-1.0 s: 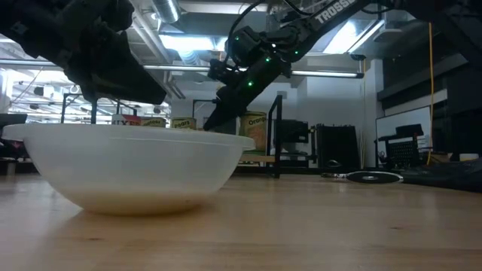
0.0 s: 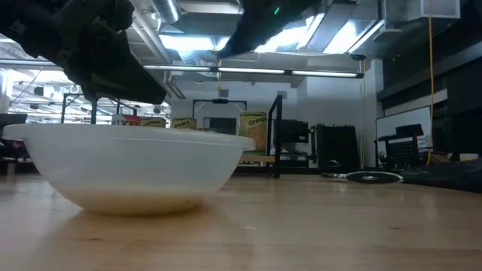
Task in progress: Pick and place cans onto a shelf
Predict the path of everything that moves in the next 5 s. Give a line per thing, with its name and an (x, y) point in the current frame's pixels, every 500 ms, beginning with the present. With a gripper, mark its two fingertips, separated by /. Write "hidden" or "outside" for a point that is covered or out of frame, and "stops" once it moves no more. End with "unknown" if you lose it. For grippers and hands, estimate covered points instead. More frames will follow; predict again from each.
robot's left gripper: (163, 99)/(165, 96) (164, 99)/(165, 95) (164, 98)/(165, 95) (164, 98)/(165, 95) (164, 98)/(165, 95) (164, 98)/(165, 95) (164, 98)/(165, 95) (215, 46)/(215, 39) outside outside (140, 28)/(137, 24)
robot's right gripper: (217, 59)/(217, 60) outside outside (387, 50)/(384, 53) (394, 35)/(391, 39) (398, 38)/(394, 42) (378, 60)/(376, 62) (375, 73)/(373, 75) stops

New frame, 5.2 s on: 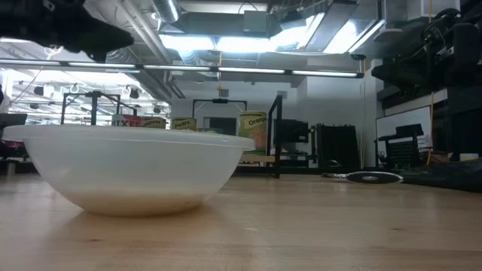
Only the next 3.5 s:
robot's left gripper: (135, 39)/(132, 36) (123, 37)/(120, 33) (126, 64)/(123, 61) stops

